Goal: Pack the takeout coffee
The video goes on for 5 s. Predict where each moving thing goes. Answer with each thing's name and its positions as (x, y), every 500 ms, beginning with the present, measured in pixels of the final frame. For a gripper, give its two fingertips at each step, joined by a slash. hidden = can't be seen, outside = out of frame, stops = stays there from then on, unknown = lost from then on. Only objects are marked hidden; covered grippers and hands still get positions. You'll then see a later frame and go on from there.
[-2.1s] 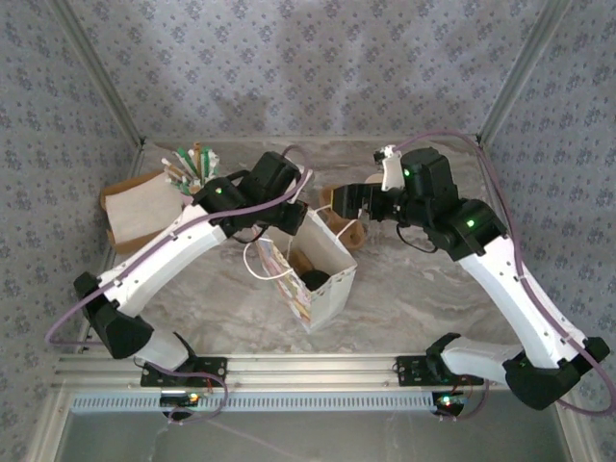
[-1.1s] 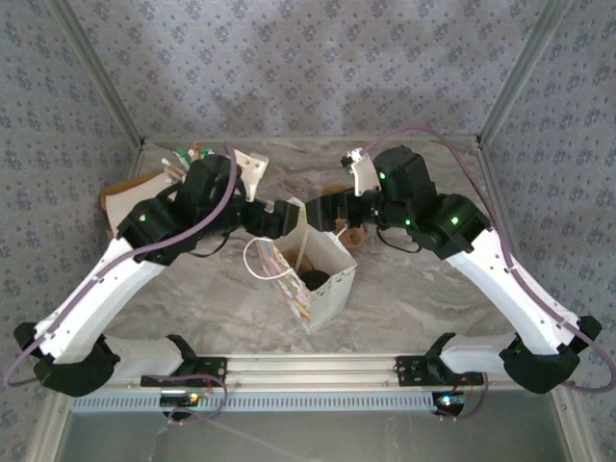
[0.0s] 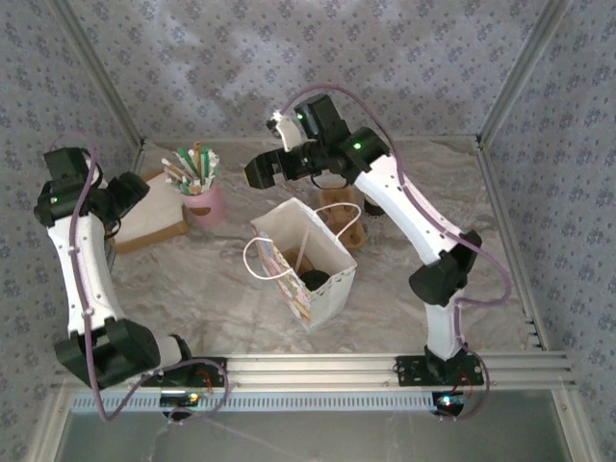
robot's left gripper: (121, 211)/(142, 190) (120, 214)/(132, 202) (138, 206)/(147, 199) (141, 209)/(150, 203) (147, 214)/(155, 209) (149, 211)/(151, 210) (146, 212)/(152, 209) (146, 213)/(153, 209) (146, 214)/(153, 210) (150, 213)/(151, 213) (152, 206)/(153, 205)
robot's right gripper: (248, 178)/(276, 169) (245, 185)/(270, 175) (252, 191)/(277, 182) stops

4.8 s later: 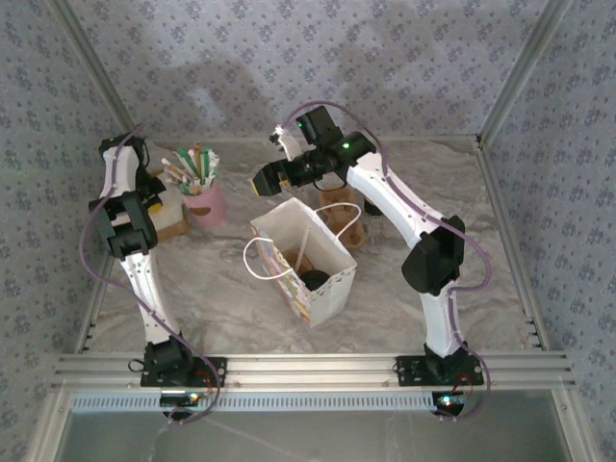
white paper napkin: (144, 208) (144, 208) (144, 208) (145, 207) (146, 206) (146, 203) (144, 198) (140, 193) (141, 200) (143, 209) (144, 209)
robot's left gripper: (155, 211)/(155, 211) (147, 207)/(156, 202) (152, 217)/(160, 212) (153, 215)/(156, 214) (155, 215)/(155, 215) (146, 198)/(146, 198) (141, 189)/(141, 189) (134, 175)/(134, 175) (152, 213)/(152, 213) (140, 222)/(159, 210) (141, 228)/(166, 213)
robot's right gripper: (256, 189)/(279, 181) (256, 190)/(279, 182) (256, 191)/(279, 183) (256, 191)/(279, 183) (257, 190)/(281, 183) (257, 190)/(280, 182) (256, 190)/(280, 183) (247, 179)/(271, 173) (239, 182)/(263, 176) stops

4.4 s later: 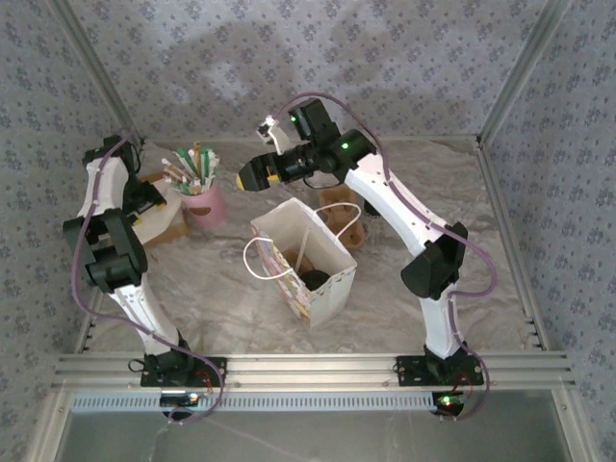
white paper napkin: (143, 209) (144, 209) (144, 209) (144, 209) (144, 191) (143, 174) (143, 156) (220, 143) (266, 138) (286, 141) (301, 149)
robot's left gripper: (141, 221)/(158, 210) (142, 228)/(166, 214) (147, 229)/(164, 219) (154, 220)/(154, 220) (135, 204)/(135, 204) (115, 170)/(115, 170) (128, 138)/(128, 137) (203, 114)/(203, 114) (246, 126)/(246, 125) (278, 134)/(278, 134) (302, 141)/(302, 140)
robot's right gripper: (239, 183)/(262, 177) (241, 185)/(265, 179) (242, 186)/(265, 180) (243, 187)/(266, 181) (240, 191)/(263, 185) (239, 188)/(262, 183) (222, 181)/(242, 180) (220, 185)/(240, 187) (257, 160)/(276, 159) (285, 155)/(304, 156) (291, 158)/(300, 155)

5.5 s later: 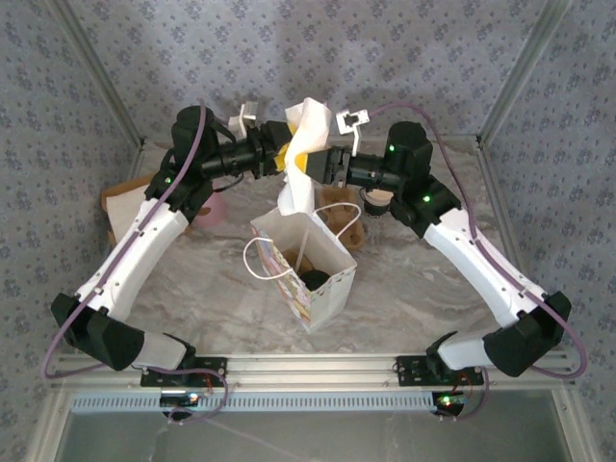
white paper napkin: (303, 156) (304, 160) (295, 196) (284, 217) (281, 227) (283, 233) (285, 237) (286, 238) (291, 249) (294, 253) (295, 254)
robot's left gripper: (300, 149)/(302, 137) (288, 158)/(297, 137) (229, 168)/(245, 142) (225, 206)/(243, 184) (222, 215)/(240, 194) (223, 217)/(242, 196) stops
robot's right gripper: (296, 160)/(301, 158) (301, 164)/(302, 164) (285, 209)/(286, 208) (276, 229)/(277, 228) (277, 243)/(278, 242) (280, 254)/(286, 248) (277, 250)/(290, 238) (283, 236)/(284, 236) (282, 253)/(282, 252) (283, 259)/(291, 254) (281, 258)/(290, 252)

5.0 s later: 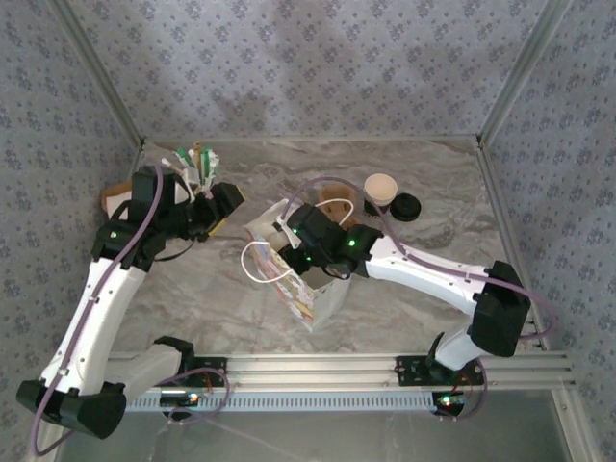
white patterned paper bag: (301, 265) (302, 264) (302, 264) (305, 262) (315, 256) stops
white paper napkin: (295, 254) (295, 252) (295, 251) (299, 247) (308, 239) stops
robot's left gripper: (224, 219)/(242, 199) (201, 246)/(219, 230) (221, 283)/(232, 271) (252, 274)/(261, 265) (267, 244)/(276, 237) (219, 254)/(246, 237) (159, 271)/(195, 254) (147, 262)/(183, 249) (155, 253)/(190, 243) (169, 229)/(204, 225) (175, 220)/(209, 218)
robot's right gripper: (281, 258)/(290, 252) (274, 244)/(290, 233) (299, 226)/(317, 215) (376, 216)/(414, 213) (407, 232)/(445, 237) (421, 231)/(458, 239) (437, 243)/(472, 258) (435, 240)/(468, 255) (426, 222)/(460, 230) (413, 222)/(447, 224) (410, 218)/(444, 219)

